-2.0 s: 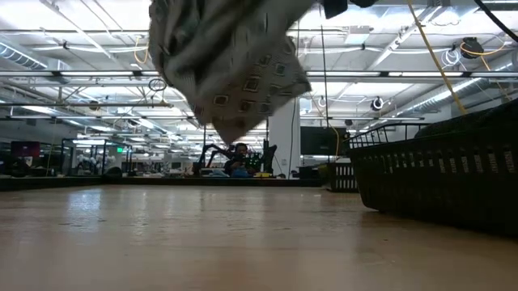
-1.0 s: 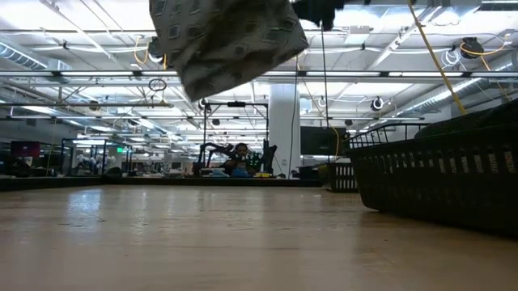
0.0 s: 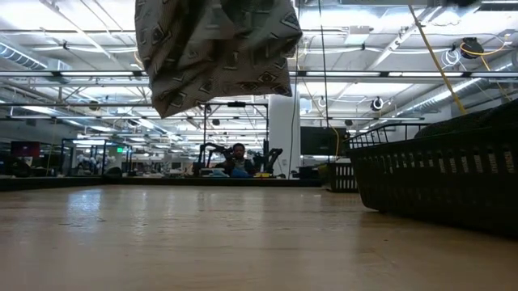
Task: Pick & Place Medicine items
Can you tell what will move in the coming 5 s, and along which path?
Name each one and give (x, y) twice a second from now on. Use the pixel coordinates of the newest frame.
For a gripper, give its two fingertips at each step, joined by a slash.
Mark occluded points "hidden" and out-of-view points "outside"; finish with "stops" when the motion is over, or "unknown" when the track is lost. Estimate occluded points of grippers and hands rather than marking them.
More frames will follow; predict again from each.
grey diamond-patterned cloth: (215, 39) (217, 39) (233, 43) (240, 50) (249, 57) (254, 52) (247, 44) (230, 36) (285, 26) (322, 57) (350, 99)
robot's right gripper: outside outside outside outside outside (259, 8)/(267, 21) (252, 13)/(259, 27) (240, 0)/(241, 6) outside (357, 2)/(358, 5) (383, 71)/(383, 68)

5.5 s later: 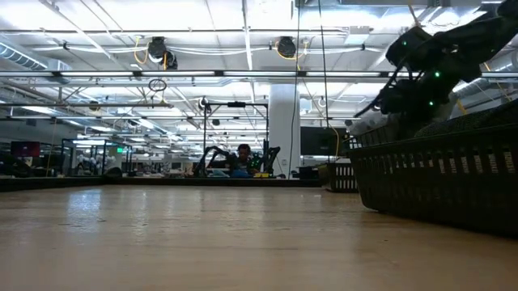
robot's left gripper: outside outside outside outside outside outside outside outside outside (105, 25)/(99, 18) (113, 38)/(108, 33)
robot's right gripper: (398, 128)/(397, 124) (404, 144)/(404, 137) (408, 135)/(416, 122) (386, 78)/(398, 79) (370, 87)/(374, 88) (380, 157)/(380, 157) (380, 107)/(380, 107) (419, 30)/(419, 30) (404, 29)/(404, 29) (401, 18)/(401, 18) (397, 42)/(397, 43)

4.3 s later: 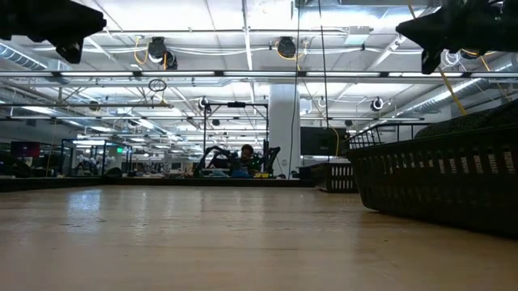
robot's left gripper: (106, 18)/(101, 12) (108, 31)/(103, 24) (115, 50)/(111, 45) (113, 72)/(109, 68) stops
robot's right gripper: (397, 22)/(397, 22) (403, 27)/(402, 27) (396, 71)/(396, 71) (398, 100)/(398, 101) stops

